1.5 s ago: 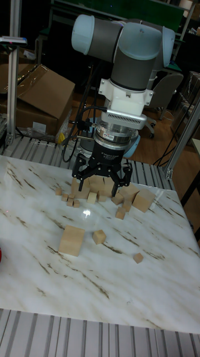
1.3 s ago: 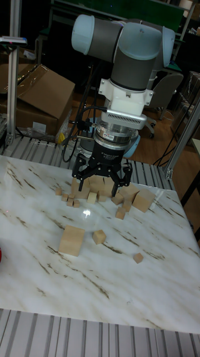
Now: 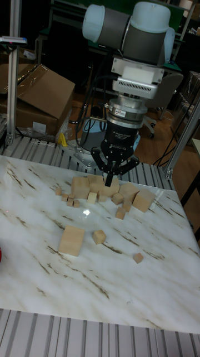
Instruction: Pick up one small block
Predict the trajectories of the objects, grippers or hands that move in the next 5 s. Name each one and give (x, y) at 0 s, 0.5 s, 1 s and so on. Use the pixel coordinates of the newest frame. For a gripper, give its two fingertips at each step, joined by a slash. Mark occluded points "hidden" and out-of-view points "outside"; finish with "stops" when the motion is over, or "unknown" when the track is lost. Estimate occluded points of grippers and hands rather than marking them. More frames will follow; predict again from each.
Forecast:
black two-finger gripper: (106, 186)/(109, 186) (105, 185)/(107, 186) (101, 186)/(104, 186) (101, 186)/(103, 187) (100, 188)/(103, 188) (102, 189)/(104, 190) (104, 197)/(107, 197) (107, 214)/(109, 214) (110, 231)/(112, 231) (102, 236)/(113, 232) (95, 236)/(111, 231)

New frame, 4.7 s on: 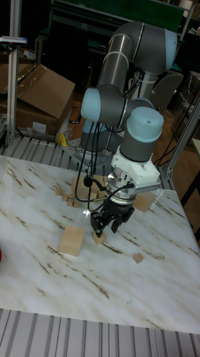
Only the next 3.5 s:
small wooden cube: (99, 237) (99, 237) (99, 237) (99, 237) (99, 236) (99, 234) (98, 229) (95, 211)
black two-finger gripper: (98, 236)/(114, 232) (93, 236)/(109, 231) (88, 236)/(106, 230) (90, 238)/(107, 231) (91, 236)/(106, 231) (92, 234)/(105, 229) (92, 229)/(104, 225) (88, 211)/(101, 206)

